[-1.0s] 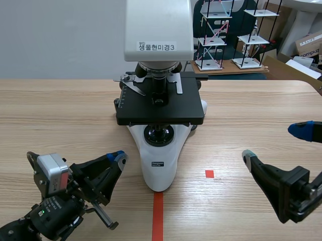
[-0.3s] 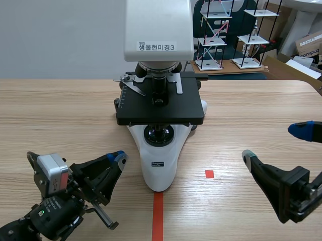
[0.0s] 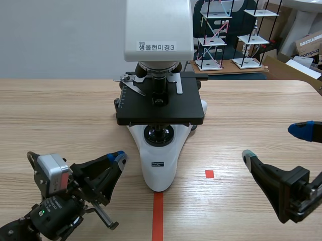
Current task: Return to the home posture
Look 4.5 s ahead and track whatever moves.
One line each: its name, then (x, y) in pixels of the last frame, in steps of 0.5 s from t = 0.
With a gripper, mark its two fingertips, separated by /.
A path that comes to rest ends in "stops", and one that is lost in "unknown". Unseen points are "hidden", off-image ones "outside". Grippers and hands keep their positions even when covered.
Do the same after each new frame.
robot's left gripper: (122, 156)/(122, 156) (123, 158)/(123, 158) (87, 167)/(87, 167) (55, 159)/(55, 159) (0, 140)/(30, 185) outside/(27, 183) stops

